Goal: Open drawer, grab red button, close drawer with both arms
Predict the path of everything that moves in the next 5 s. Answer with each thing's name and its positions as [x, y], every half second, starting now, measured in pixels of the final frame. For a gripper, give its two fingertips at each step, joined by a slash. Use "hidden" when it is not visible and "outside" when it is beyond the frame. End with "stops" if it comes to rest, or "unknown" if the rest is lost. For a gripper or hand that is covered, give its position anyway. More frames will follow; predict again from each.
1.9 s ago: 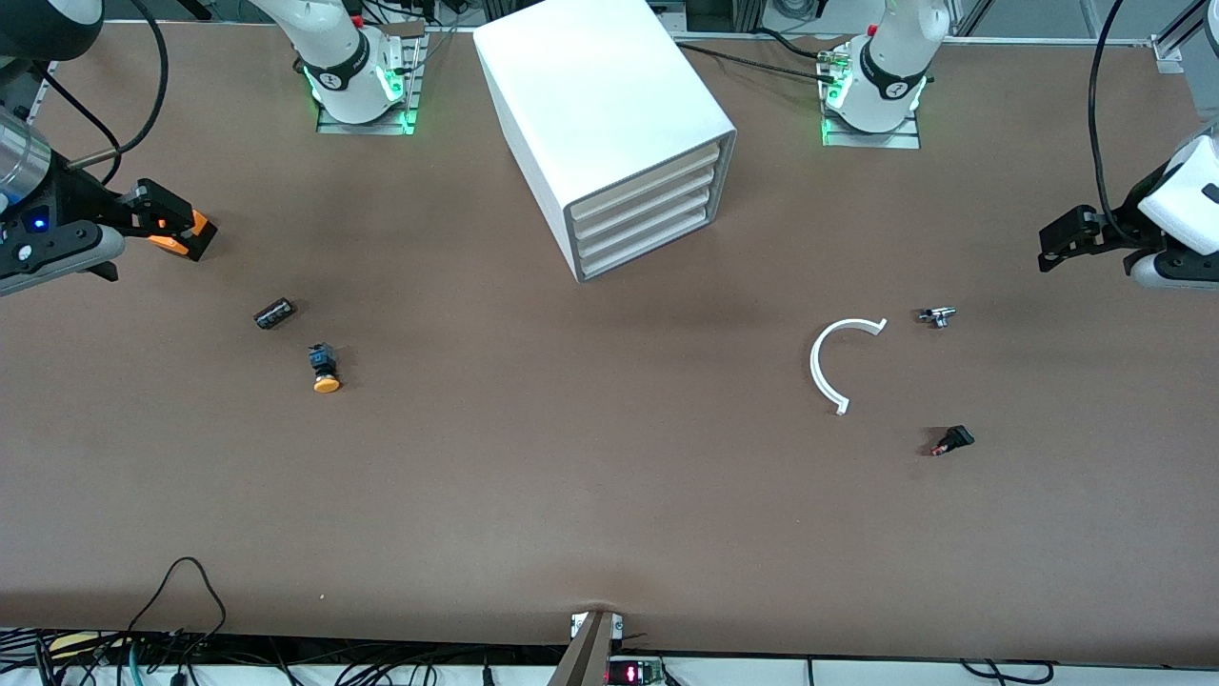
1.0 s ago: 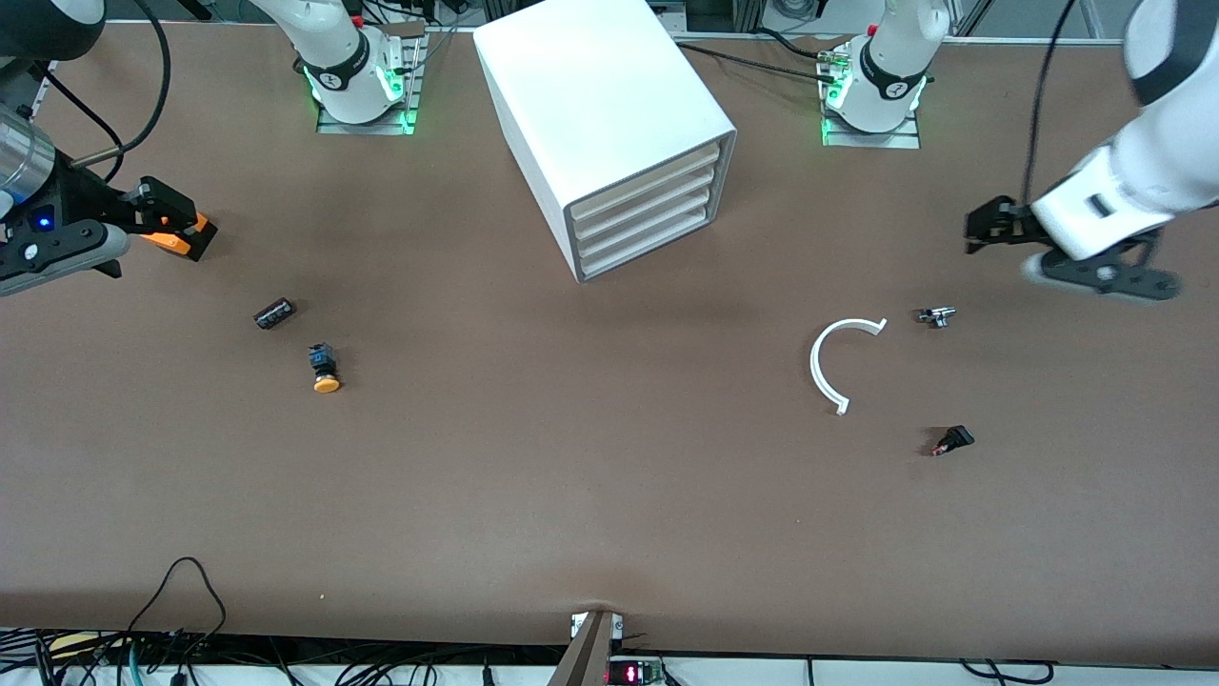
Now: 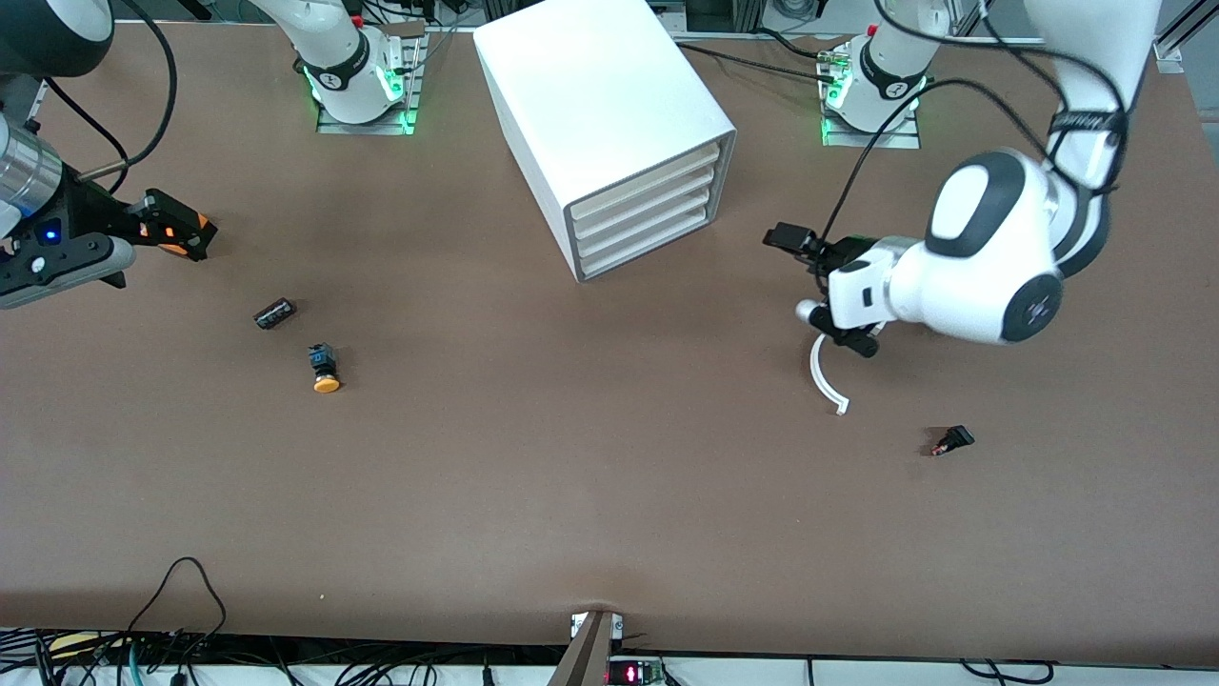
white drawer: [644, 192] [644, 192] [644, 192] [644, 192] [644, 192] [644, 192] [646, 198] [649, 208] [656, 221] [663, 232] [666, 236]
red push button: hidden hidden hidden hidden hidden hidden hidden [631, 212] [645, 225] [659, 242] [664, 249]
robot's left gripper: [766, 238]/[807, 265] [730, 238]/[756, 264] [686, 220]/[693, 240] [655, 198]/[659, 214] [643, 189]/[646, 200] [643, 193]/[644, 197] [646, 199]/[646, 202] [658, 223]/[659, 226] [671, 242]/[671, 245] [684, 259]/[685, 262] [692, 259]/[701, 266]
robot's right gripper: [125, 281]/[199, 255] [126, 284]/[200, 258] [125, 284]/[200, 258] [126, 284]/[200, 258] [127, 284]/[201, 258] [131, 288]/[204, 262] [153, 307]/[222, 281] [188, 313]/[252, 283] [256, 330]/[317, 303] [426, 309]/[489, 299] [570, 284]/[631, 289]

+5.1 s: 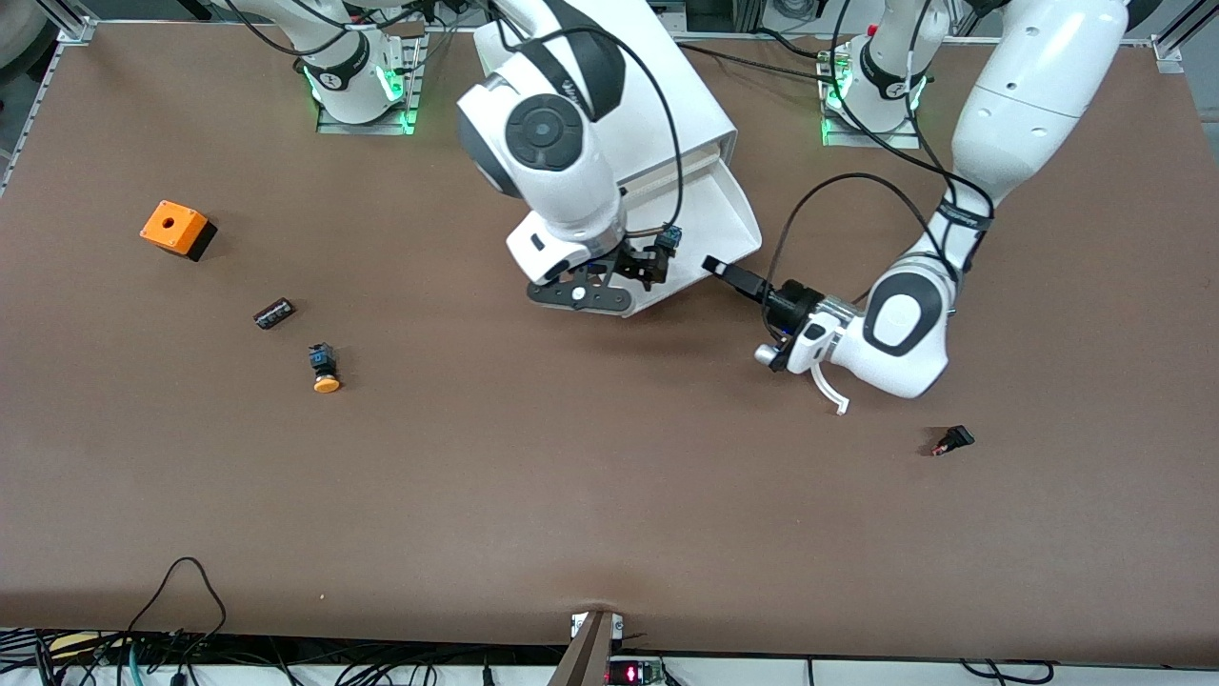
white drawer: [667, 236] [667, 236] [667, 236] [667, 236] [667, 236] [667, 236] [667, 236] [666, 235] [659, 226] [650, 209] [644, 192]
red push button: [665, 250] hidden [665, 250] [663, 255] [661, 265] hidden [305, 394] [260, 380] [240, 367] stops
robot's left gripper: [704, 262]/[716, 270] [775, 276]/[793, 284] [847, 296]/[882, 309] [909, 299]/[959, 319] [949, 294]/[1016, 317] [931, 290]/[1002, 289] [782, 320]/[840, 304] [696, 319]/[745, 298] [661, 292]/[708, 270] [645, 270]/[692, 251] [620, 247]/[669, 232]
robot's right gripper: [587, 278]/[647, 285] [626, 256]/[683, 264] [641, 249]/[695, 256] [653, 255]/[682, 259] [652, 265]/[676, 268] [527, 307]/[555, 305] [324, 386]/[349, 379] [245, 385]/[267, 376] [232, 371]/[252, 363] [223, 382]/[270, 363] [221, 366]/[276, 343]

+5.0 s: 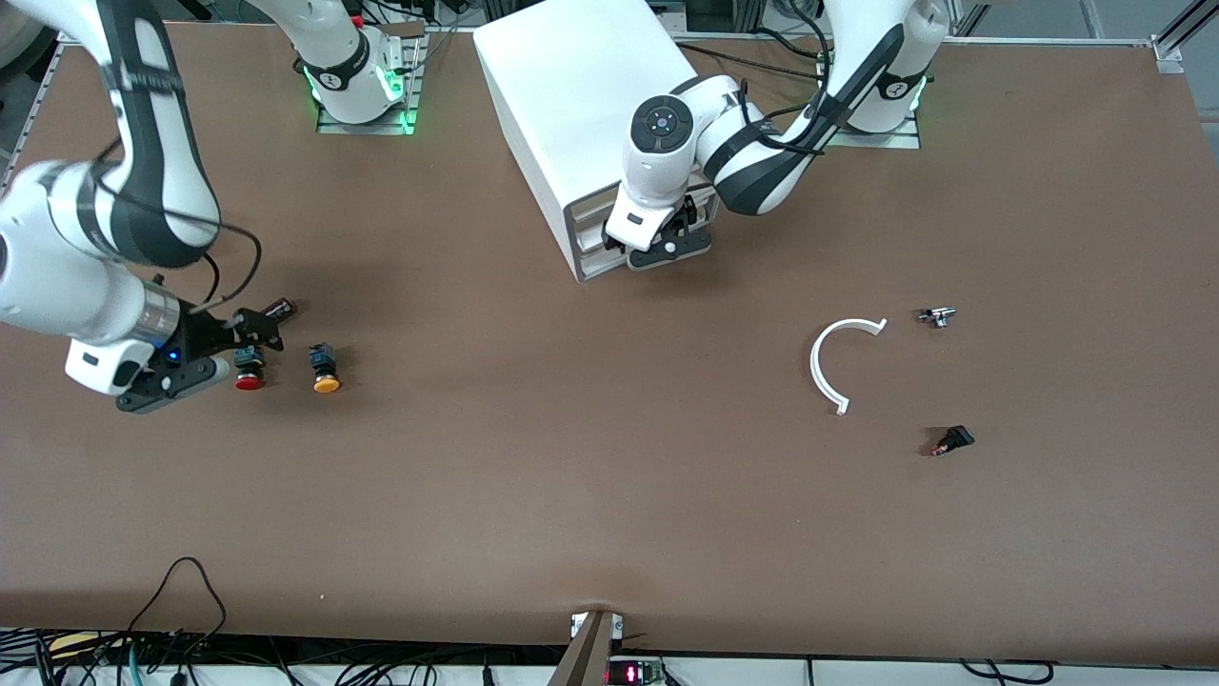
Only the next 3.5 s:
robot's left gripper: [621, 247]/[669, 233] [615, 243]/[663, 230] [627, 274]/[676, 260] [704, 312]/[759, 301] [849, 306]/[911, 301] [940, 287]/[1007, 286] [1000, 269]/[1069, 268] [1026, 261]/[1099, 260]
robot's right gripper: [221, 367]/[276, 344] [152, 293]/[218, 264] [146, 278]/[215, 247] [135, 273]/[204, 244] [139, 265]/[208, 242] [129, 267]/[202, 245] [113, 270]/[188, 249] [110, 280]/[186, 259]

